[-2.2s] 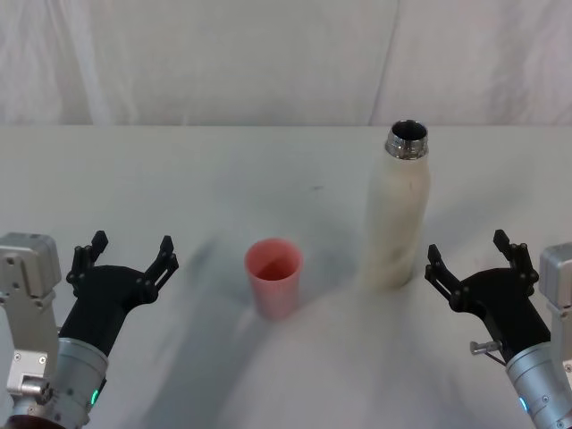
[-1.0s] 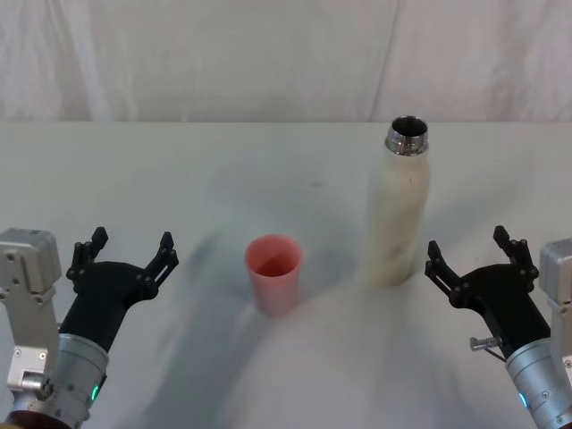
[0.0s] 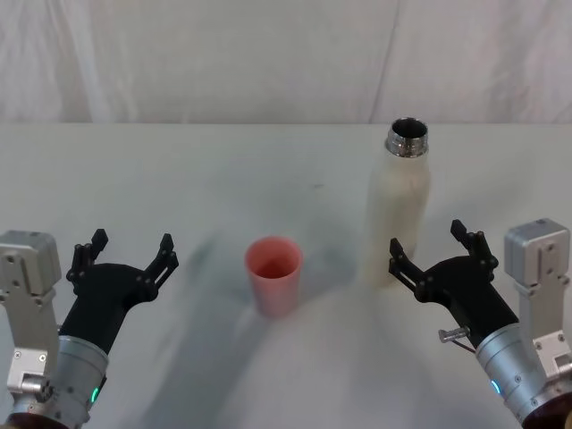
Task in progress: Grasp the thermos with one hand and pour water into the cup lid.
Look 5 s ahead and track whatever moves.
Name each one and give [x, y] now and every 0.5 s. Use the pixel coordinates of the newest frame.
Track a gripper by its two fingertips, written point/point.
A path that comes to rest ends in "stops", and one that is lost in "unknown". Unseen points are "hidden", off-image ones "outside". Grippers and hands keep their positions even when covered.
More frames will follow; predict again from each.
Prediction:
cream thermos bottle: [397, 206] [397, 206] [397, 206] [397, 206] [395, 205] [392, 203] [393, 202] [394, 194] [391, 185] [385, 179] [380, 176]
robot's right gripper: [391, 236]/[449, 220] [385, 223]/[442, 207] [376, 214]/[433, 198] [369, 213]/[425, 197] [364, 206]/[419, 191] [354, 199]/[408, 185] [358, 199]/[410, 186] [361, 189]/[414, 175] [352, 182]/[407, 158] [344, 183]/[398, 152] [341, 187]/[393, 149]

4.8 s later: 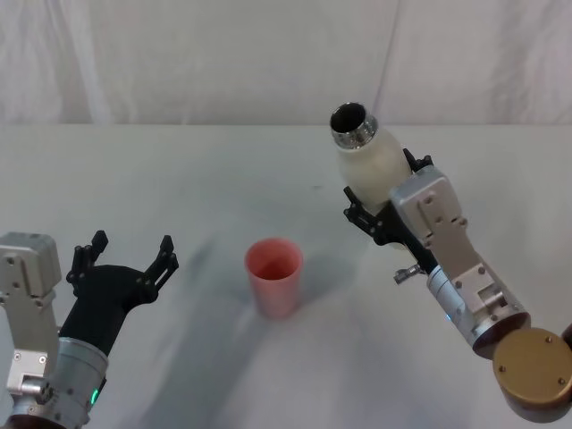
cream thermos bottle: [382, 176] [378, 176] [376, 179] [376, 186] [378, 189] [378, 192] [377, 197] [375, 197] [373, 191] [376, 191] [378, 191]
robot's right gripper: [342, 184]/[396, 150] [340, 188]/[390, 148] [335, 198]/[379, 153] [339, 205]/[375, 157] [345, 208]/[373, 159] [347, 212]/[369, 164] [347, 220]/[363, 171] [345, 219]/[357, 170] [348, 216]/[357, 166] [351, 218]/[359, 169] [355, 218]/[362, 170]

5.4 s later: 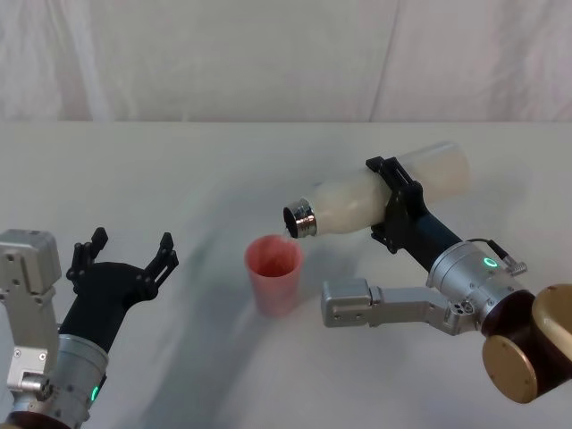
cream thermos bottle: [380, 191] [379, 195] [380, 194] [379, 193] [379, 193] [380, 193] [378, 192] [378, 187] [383, 182] [391, 175] [397, 169]
robot's right gripper: [354, 217]/[360, 169] [354, 218]/[359, 170] [354, 218]/[360, 170] [354, 219]/[359, 171] [352, 218]/[362, 168] [353, 220]/[363, 170] [349, 216]/[365, 165] [346, 208]/[372, 156] [347, 199]/[383, 147] [354, 185]/[401, 141] [358, 176]/[409, 141]

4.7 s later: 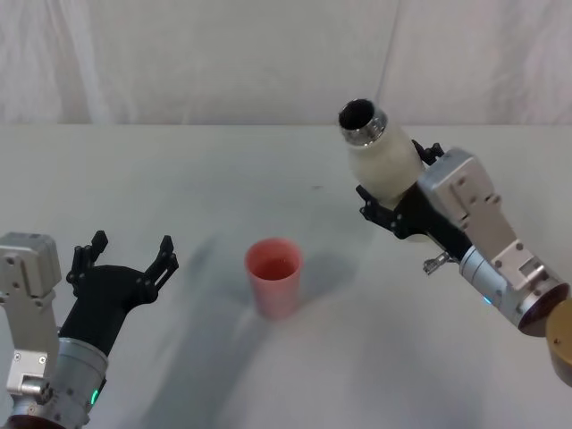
cream thermos bottle: [394, 171] [399, 167] [404, 164] [406, 171] [408, 179] [410, 187] [408, 193] stops
robot's right gripper: [355, 182]/[404, 142] [361, 173]/[411, 142] [367, 169]/[416, 147] [370, 167]/[418, 147] [374, 180]/[421, 160] [375, 186]/[422, 167] [374, 190]/[420, 172] [374, 191]/[420, 173] [373, 194]/[419, 175] [373, 197]/[419, 178] [373, 198]/[421, 180]

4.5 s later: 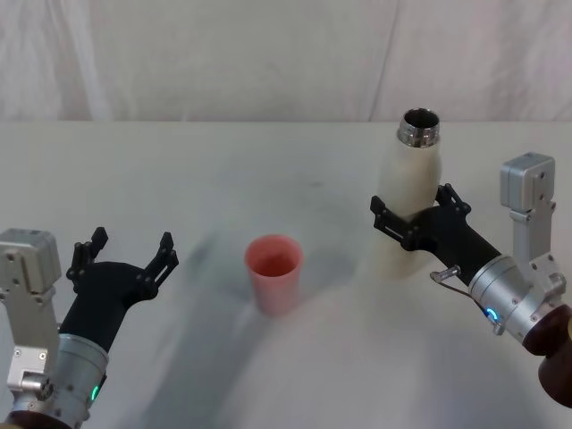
robot's right gripper: [373, 197]/[419, 178] [373, 198]/[421, 180] [379, 199]/[427, 180] [390, 201]/[438, 183] [395, 212]/[445, 193] [413, 225]/[466, 206] [443, 232]/[499, 215] [450, 230]/[508, 216] [440, 230]/[498, 216] [427, 237]/[484, 224] [423, 244]/[479, 231]

